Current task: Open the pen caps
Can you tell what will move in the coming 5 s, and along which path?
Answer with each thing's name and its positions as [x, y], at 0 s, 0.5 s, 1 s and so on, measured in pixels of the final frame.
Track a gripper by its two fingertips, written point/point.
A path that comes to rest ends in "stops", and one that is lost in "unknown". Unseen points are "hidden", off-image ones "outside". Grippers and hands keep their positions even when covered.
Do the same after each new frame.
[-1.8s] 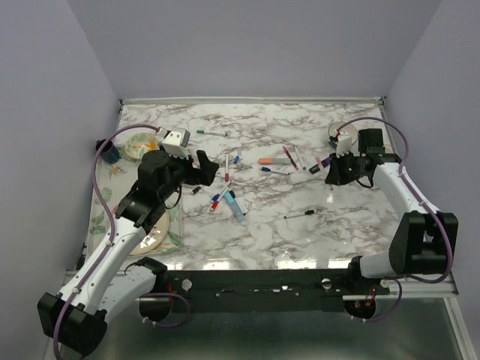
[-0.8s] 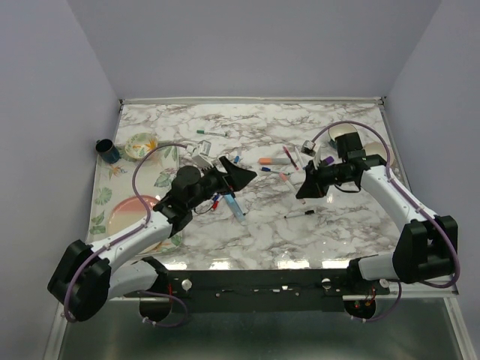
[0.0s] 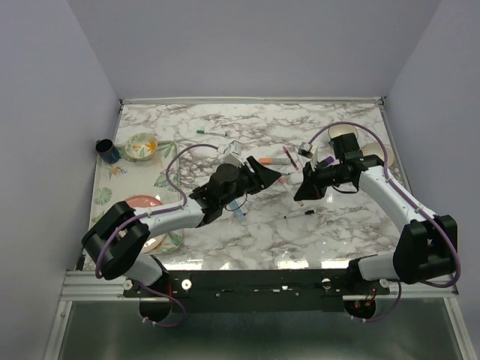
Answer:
white pen with pink tip: [293, 193] [294, 194] [299, 194] [299, 195] [302, 194] [309, 185] stops
pink pen cap: [282, 180] [284, 181] [289, 182] [280, 173] [237, 139] hidden hidden hidden [232, 154] stops
robot's left gripper: [272, 177]/[280, 173] [284, 176]/[285, 176] [290, 176]/[290, 176] [289, 172]/[289, 172] [235, 135]/[235, 135] [225, 152]/[225, 152] [227, 153]/[227, 153] [229, 147]/[229, 147] [232, 154]/[232, 154] [228, 155]/[236, 154] [221, 141]/[238, 139]
robot's right gripper: [294, 197]/[295, 197] [294, 197]/[294, 197] [292, 201]/[295, 194] [291, 196]/[292, 196] [291, 199]/[291, 198] [304, 187]/[304, 187] stops

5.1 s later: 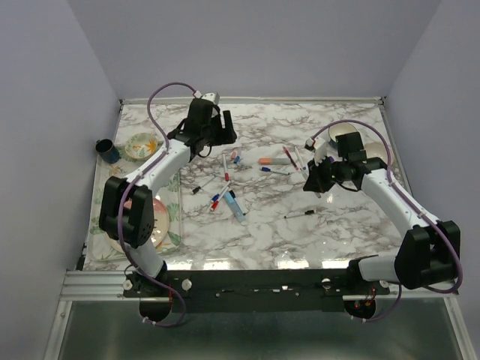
white pen with pink tip: [311, 184] [311, 178] [308, 165] [304, 159] [301, 156] [299, 157] [298, 159] stops
robot's left gripper: [217, 138]/[235, 136] [196, 140]/[219, 141] [182, 159]/[206, 162] stops
robot's right gripper: [306, 187]/[306, 187] [306, 184]/[307, 184] [306, 169]/[306, 169] [307, 161]/[307, 161] [303, 158]/[304, 158] [300, 161]/[303, 160] [299, 161]/[303, 160] [299, 163]/[304, 161] [304, 165]/[310, 161] [304, 176]/[309, 170] [299, 186]/[303, 179]

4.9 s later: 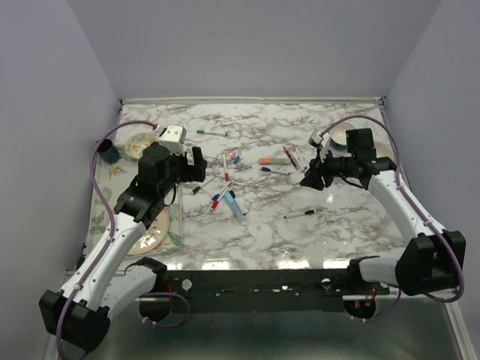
white pen with black tip: [299, 214] [299, 214] [299, 214] [299, 214] [299, 214] [299, 214] [299, 214] [299, 214] [299, 215] [298, 209] [295, 198]
black pen cap: [310, 212] [310, 212] [310, 212] [310, 212] [310, 212] [310, 212] [310, 212] [310, 212] [310, 214] [308, 211] [302, 206]
robot's left gripper: [181, 158]/[205, 161] [181, 158]/[205, 161] [181, 158]/[205, 161] [180, 158]/[204, 161] [180, 158]/[204, 162] [180, 158]/[204, 162] [179, 158]/[204, 162] [179, 158]/[204, 161] [179, 158]/[204, 161] [184, 159]/[208, 163] [219, 169]/[237, 178]
robot's right gripper: [301, 182]/[305, 175] [296, 194]/[298, 184] [284, 215]/[283, 203] [277, 237]/[273, 226] [272, 235]/[269, 223] [285, 224]/[283, 212] [292, 222]/[290, 211] [296, 222]/[294, 211] [294, 218]/[293, 214] [292, 215]/[292, 215] [291, 189]/[291, 189]

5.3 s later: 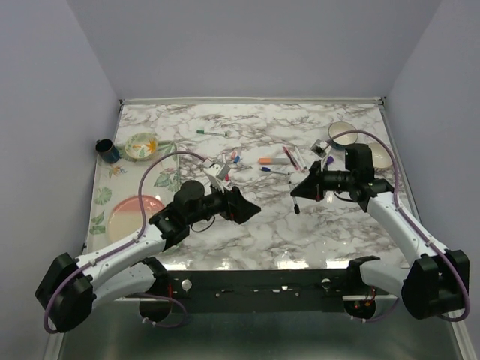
white pen with black tip: [293, 196] [293, 189] [293, 188] [288, 193] [279, 205] [279, 223] [281, 229] [282, 230] [284, 229] [288, 224] [292, 218]
black pen cap: [296, 209] [293, 202] [293, 202] [287, 206] [274, 219] [272, 234] [273, 239] [273, 240] [274, 238] [278, 230] [282, 225]
robot's left gripper: [245, 199]/[260, 207] [274, 203]/[288, 205] [294, 200]/[300, 200] [294, 204]/[294, 204] [279, 221]/[279, 221] [277, 240]/[277, 240] [281, 243]/[281, 243] [280, 243]/[281, 244] [280, 244]/[280, 244] [281, 235]/[281, 235] [284, 231]/[284, 231]
robot's right gripper: [292, 192]/[292, 192] [293, 184]/[293, 184] [292, 183]/[292, 183] [291, 186]/[295, 184] [303, 207]/[304, 183] [301, 227]/[293, 204] [289, 237]/[280, 224] [283, 231]/[283, 231] [284, 231]/[284, 231] [287, 220]/[287, 220] [292, 215]/[292, 215]

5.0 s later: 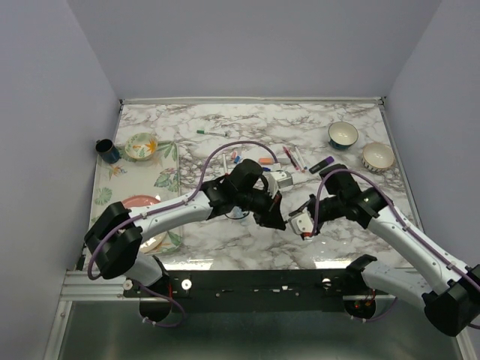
white pen with black tip: [293, 218] [316, 201] [309, 185] [303, 173] [302, 174] [300, 171] [299, 163] [299, 158] stops
black pen cap: [282, 225] hidden hidden hidden hidden [235, 164] stops
robot's left gripper: [284, 231]/[284, 231] [257, 270]/[257, 270] [245, 208]/[245, 208] [239, 156]/[239, 156] [235, 162]/[235, 162] [231, 163]/[238, 163] [226, 152]/[243, 152] [201, 164]/[222, 168] [190, 176]/[213, 182] stops
robot's right gripper: [292, 215]/[292, 215] [317, 193]/[317, 193] [311, 187]/[311, 187] [300, 180]/[300, 180] [299, 181]/[299, 181] [299, 182]/[299, 182] [301, 173]/[301, 173] [299, 156]/[299, 156] [297, 160]/[299, 160] [297, 162]/[301, 160] [307, 158]/[319, 156]

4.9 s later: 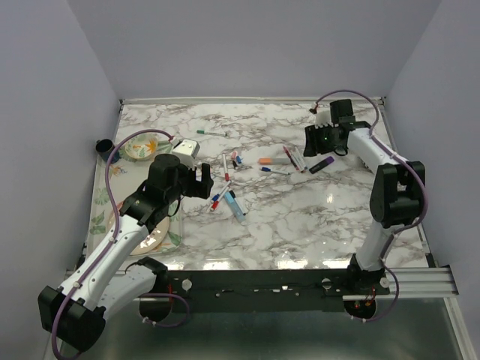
black highlighter with purple cap: [321, 165] [321, 165] [321, 165] [322, 166] [323, 167] [323, 169] [324, 173] [325, 175] [325, 181] [323, 177] [314, 172]
robot's left gripper: [190, 175]/[213, 181] [190, 175]/[212, 181] [190, 175]/[212, 181] [190, 175]/[212, 181] [190, 174]/[212, 180] [189, 173]/[211, 180] [189, 173]/[212, 180] [190, 173]/[212, 180] [189, 173]/[212, 179] [190, 171]/[213, 178] [218, 179]/[233, 179]
robot's right gripper: [304, 155]/[314, 152] [313, 160]/[330, 162] [316, 159]/[331, 162] [319, 164]/[329, 166] [319, 169]/[330, 170] [321, 174]/[327, 175] [322, 179]/[329, 179] [323, 182]/[330, 182] [325, 185]/[326, 184] [325, 185]/[327, 185] [316, 179]/[317, 177]

